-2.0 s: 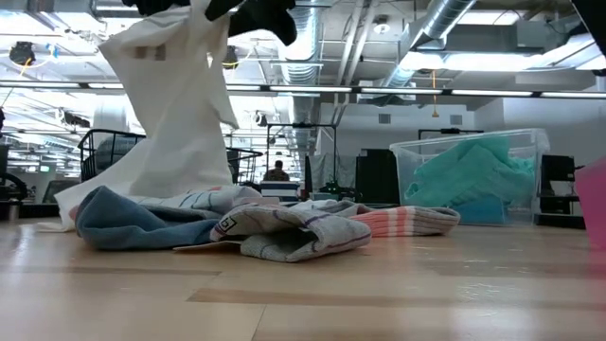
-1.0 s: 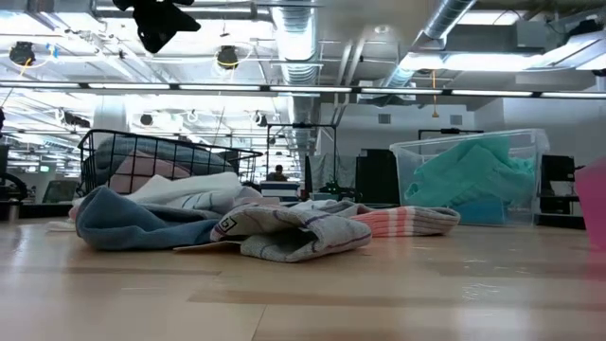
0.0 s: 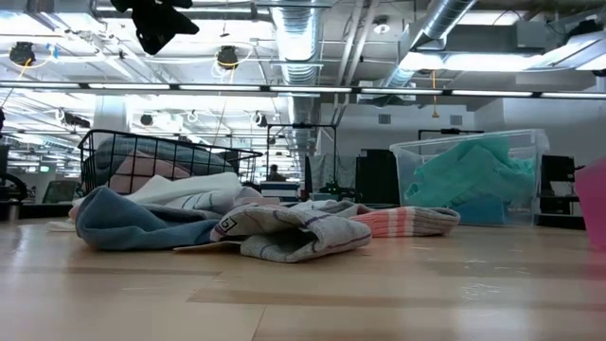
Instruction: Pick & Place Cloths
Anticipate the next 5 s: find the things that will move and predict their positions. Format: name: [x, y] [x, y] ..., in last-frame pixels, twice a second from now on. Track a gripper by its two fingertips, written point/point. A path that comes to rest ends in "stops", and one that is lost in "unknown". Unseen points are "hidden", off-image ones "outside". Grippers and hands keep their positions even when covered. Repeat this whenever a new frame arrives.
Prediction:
white cloth: [156, 199] [156, 199] [156, 200] [153, 193] [144, 172] [163, 93] [178, 87] [193, 81] [216, 75] [273, 70] [348, 79]
robot's left gripper: [197, 30]/[192, 9] [192, 58]/[170, 30] [198, 163]/[192, 164] [179, 210]/[177, 213] [179, 157]/[179, 156] [184, 15]/[184, 15] [203, 21]/[203, 21] [217, 11]/[217, 11] outside [214, 18]/[210, 7] [215, 31]/[208, 8]
robot's right gripper: outside outside outside outside outside outside outside outside/[265, 26] outside/[232, 20] [260, 4]/[261, 5] [408, 14]/[408, 14]

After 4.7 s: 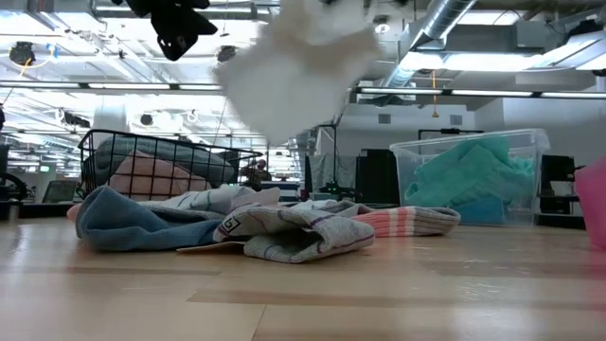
white cloth: [295, 68] [383, 86] [471, 104] [454, 145] [454, 157] [454, 157] [453, 156] [453, 156] [453, 156] [456, 158] [462, 162]
robot's left gripper: [214, 29]/[208, 8] [215, 31]/[208, 8] [214, 32]/[207, 9] [214, 32]/[207, 9] [216, 35]/[210, 13] [218, 39]/[214, 18] stops
robot's right gripper: [324, 8]/[324, 8] [437, 22]/[437, 22] [458, 71]/[458, 71] [450, 141]/[450, 141] [464, 174]/[465, 174] [459, 189]/[466, 189] [436, 135]/[461, 141] [422, 112]/[431, 115] [425, 135]/[432, 130] [438, 132]/[438, 132] [459, 146]/[459, 146]

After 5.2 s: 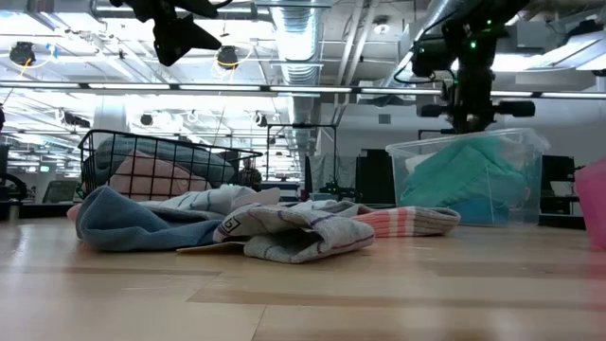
white cloth: [464, 165] [478, 170] [470, 168] stops
pale sock with thin stripes: [208, 202] [208, 202] [208, 202] [208, 202] [202, 188] [191, 165] hidden hidden hidden hidden [511, 24]
robot's left gripper: [219, 44]/[217, 18] [220, 45]/[218, 20] [218, 43]/[214, 15] [202, 80]/[178, 51] [197, 193]/[167, 194] [182, 204]/[180, 204] [205, 23]/[205, 23] outside outside outside [218, 44]/[208, 16]
robot's right gripper: [464, 157]/[465, 157] [482, 181]/[483, 181] [465, 161]/[480, 161] [417, 80]/[441, 86] [397, 26]/[419, 41] outside outside outside outside outside [551, 31]/[551, 31]

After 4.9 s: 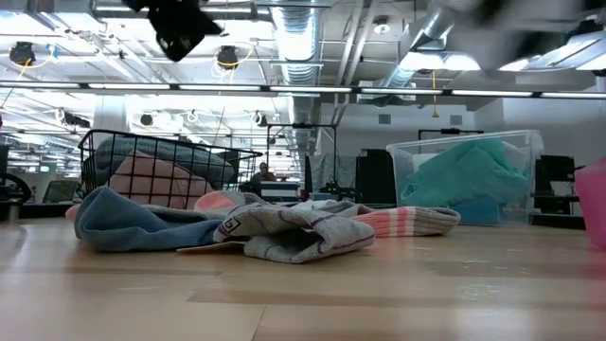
grey and pink sock: [180, 210] [180, 210] [180, 210] [183, 210] [189, 209] [193, 197] [195, 142] [204, 107] [208, 104] [215, 113] [222, 121]
blue sock: [144, 224] [144, 224] [144, 224] [144, 223] [145, 223] [143, 223] [131, 227] [123, 228] stops
robot's left gripper: [219, 29]/[210, 2] [214, 102]/[204, 78] [170, 156]/[156, 140] [112, 211]/[89, 202] [138, 213]/[119, 209] [111, 238]/[106, 237] [133, 77]/[133, 77] outside outside outside outside
robot's right gripper: [474, 24]/[474, 25] outside outside outside outside outside outside outside outside outside outside

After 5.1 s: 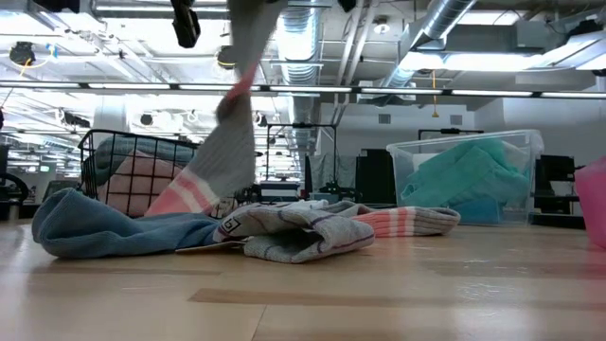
grey and pink sock: [223, 123] [443, 135] [557, 177] [560, 188] [559, 188] [559, 188] [561, 189] [561, 190] [559, 192] [557, 193] [598, 118]
robot's left gripper: outside [240, 0]/outside [243, 11]/outside [244, 12]/outside [243, 13]/outside [243, 8]/outside stops
robot's right gripper: outside outside outside outside outside outside [571, 92]/[549, 115] [520, 121]/[506, 148] [566, 172]/[540, 202] [546, 183]/[544, 185] outside

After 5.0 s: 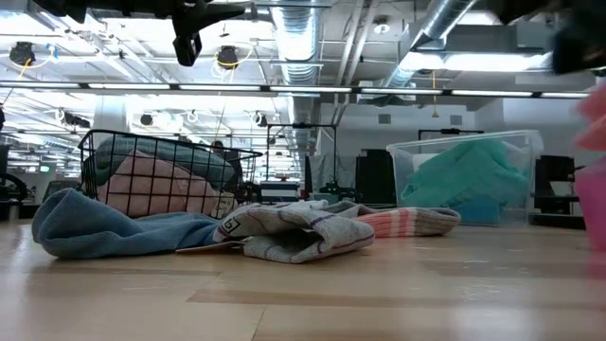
small white sock with black patch: [297, 207] [297, 207] [297, 207] [297, 207] [297, 207] [297, 207] [295, 176] [291, 125] [287, 74] [286, 49] [289, 42]
robot's left gripper: [242, 7]/outside [242, 8]/outside [242, 8]/outside [235, 39]/[222, 8] [258, 133]/[252, 121] [279, 176]/[281, 176] [271, 223]/[273, 229] [271, 185]/[272, 185] [274, 66]/[274, 66] [275, 50]/[275, 49] [279, 40]/[279, 39]
robot's right gripper: outside outside outside outside outside outside outside outside [362, 16]/[378, 65] [312, 5]/[327, 50] [308, 7]/[324, 51]

